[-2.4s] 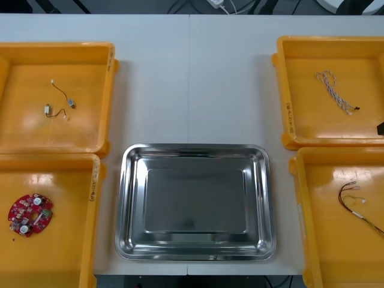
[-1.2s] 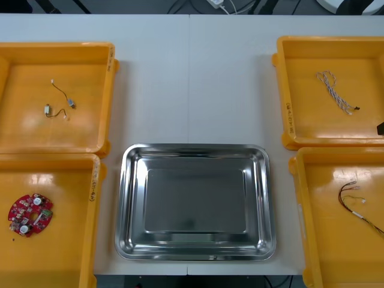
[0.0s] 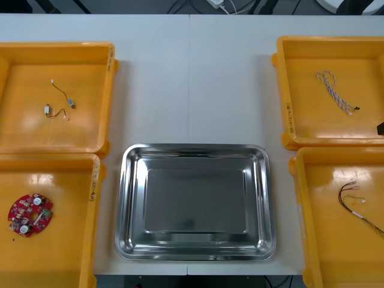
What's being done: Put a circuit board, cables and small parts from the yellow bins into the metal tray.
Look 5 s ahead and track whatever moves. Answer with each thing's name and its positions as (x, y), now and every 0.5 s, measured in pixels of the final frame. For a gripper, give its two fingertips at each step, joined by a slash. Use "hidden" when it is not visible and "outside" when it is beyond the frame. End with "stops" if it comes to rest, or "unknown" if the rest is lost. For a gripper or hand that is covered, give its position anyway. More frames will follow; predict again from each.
robot's left gripper: outside outside outside outside outside (1, 145)/outside (20, 152)/outside (31, 179)/(7, 186) (44, 186)/(22, 195) (48, 194)/(27, 204) (56, 202)/(37, 215)
robot's right gripper: (378, 132)/outside (378, 132)/outside (378, 132)/outside (378, 132)/outside (378, 138)/outside (379, 150)/outside (373, 167)/outside (380, 180)/outside (373, 197)/outside (376, 212)/outside (366, 212)/(379, 196)

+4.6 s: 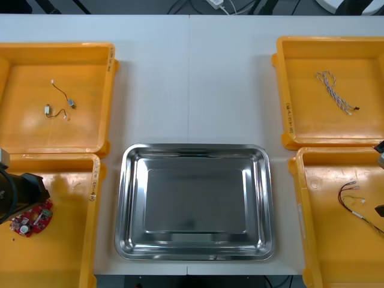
round red circuit board: (31, 215) (31, 215) (31, 215) (31, 215) (31, 214) (32, 210) (32, 209) (22, 216) (10, 217) (18, 199) (31, 177)
red, black and yellow wire harness: (361, 213) (361, 213) (361, 213) (361, 213) (361, 213) (362, 212) (363, 210) (366, 213) (379, 202) (381, 172) (380, 139)
robot's left gripper: (49, 195)/(28, 206) (56, 203)/(37, 216) (59, 205)/(41, 219) (60, 203)/(42, 217) (60, 205)/(41, 219) (52, 212)/(50, 214) (52, 212)/(50, 214) (42, 222)/(39, 224) (31, 221)/(28, 223) (30, 195)/(26, 197) (36, 180)/(32, 181)
robot's right gripper: (377, 211)/outside (363, 213)/(376, 197) (358, 213)/(369, 198) (353, 217)/(364, 202) (350, 217)/(361, 202) (348, 216)/(359, 201) (352, 208)/(352, 208) (354, 212)/(355, 212) (378, 204)/(378, 204) outside outside

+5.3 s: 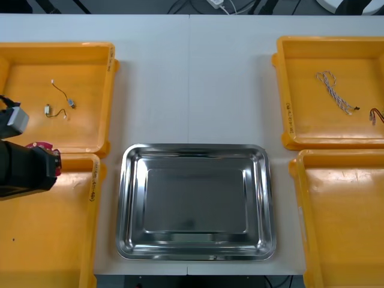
round red circuit board: (39, 164) (76, 176) (101, 185) (125, 193) (146, 199) (159, 205) (163, 207) stops
red, black and yellow wire harness: (379, 119) (374, 146) (367, 154) (365, 155) (365, 155) (365, 155) (364, 156) (363, 157) (359, 159) (340, 164) (302, 177)
robot's left gripper: (53, 180)/(49, 181) (86, 195)/(83, 195) (107, 205)/(104, 204) (130, 215)/(127, 214) (153, 213)/(150, 213) (168, 220)/(165, 220) (172, 220)/(169, 220) (179, 221)/(166, 220) (186, 219)/(165, 218) (185, 207)/(164, 208) (167, 179)/(146, 184)
robot's right gripper: outside (366, 138)/(367, 137) (356, 142)/(357, 142) (356, 143)/(356, 143) (355, 143)/(356, 143) (355, 143)/(355, 143) (354, 144)/(355, 144) (353, 144)/(354, 144) (351, 146)/(352, 146) (330, 154)/(330, 154) (286, 165)/(286, 164)

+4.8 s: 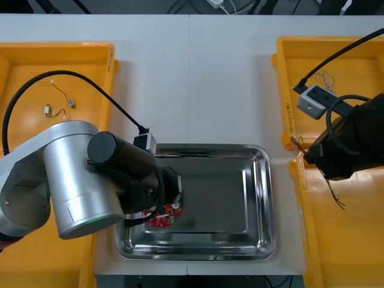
red, black and yellow wire harness: (318, 168) (278, 190) (251, 199) (241, 209) (230, 219) hidden hidden hidden (236, 227) stops
robot's left gripper: (176, 188)/(156, 191) (148, 165)/(127, 168) (120, 139)/(99, 143) (91, 128)/(70, 129) (66, 127)/(46, 124) (53, 112)/(33, 112) (43, 108)/(24, 105) (51, 108)/(33, 106) (56, 113)/(38, 111) (52, 111)/(43, 110) (52, 108)/(48, 108)
robot's right gripper: (304, 158)/(304, 158) (264, 181)/(264, 181) (238, 193)/(238, 192) (235, 204)/(236, 204) (227, 219)/(227, 218) (217, 222)/(217, 222) (220, 228)/(220, 227) (223, 233)/(223, 233) (225, 237)/(225, 217) (230, 236)/(231, 214) (234, 214)/(237, 191)

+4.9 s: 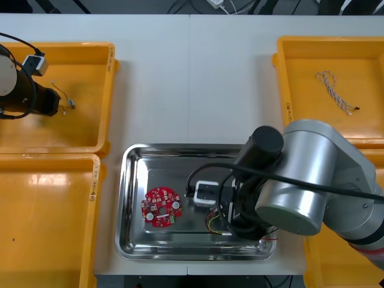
small silver part with short black lead: (53, 108) (51, 118) (49, 113) (63, 107) (100, 121) (140, 145) (161, 161) (163, 168) hidden hidden hidden
robot's left gripper: (52, 108)/(48, 108) (51, 117)/(46, 117) (46, 109)/(41, 108) (56, 100)/(51, 99) (97, 117)/(92, 116) (136, 139)/(132, 139) (155, 154)/(151, 154) (158, 163)/(153, 163) (162, 167)/(151, 166) (168, 170)/(149, 170) (169, 170)/(150, 171)
robot's right gripper: (234, 223)/(237, 200) (240, 175)/(247, 154) (263, 130)/(274, 111) (301, 98)/(316, 84) (329, 92)/(346, 81) (344, 88)/(363, 79) (349, 87)/(368, 80) (345, 81)/(364, 76) (346, 86)/(362, 79) (343, 90)/(358, 82) (336, 92)/(351, 84)

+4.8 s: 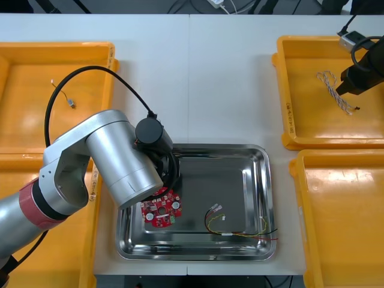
white twisted cable bundle: (335, 93) (335, 93) (335, 93) (335, 93) (335, 93) (335, 94) (337, 85) (341, 73) (344, 62) (302, 81) (264, 110)
robot's left gripper: (169, 170)/(149, 170) (166, 162)/(146, 163) (147, 139)/(126, 142) (111, 115)/(88, 121) (83, 99)/(61, 107) (74, 92)/(54, 98) (71, 90)/(52, 96) (74, 94)/(56, 100) (76, 97)/(59, 103) (82, 96)/(65, 103) (83, 97)/(66, 103)
robot's right gripper: (338, 93)/(353, 85) (331, 98)/(345, 90) (330, 103)/(344, 95) (325, 102)/(338, 95) (325, 102)/(338, 94) (331, 98)/(331, 97) (332, 91)/(332, 91) (344, 79)/(345, 79) (342, 64)/(342, 64) (299, 80)/(300, 79) (264, 112)/(264, 112)

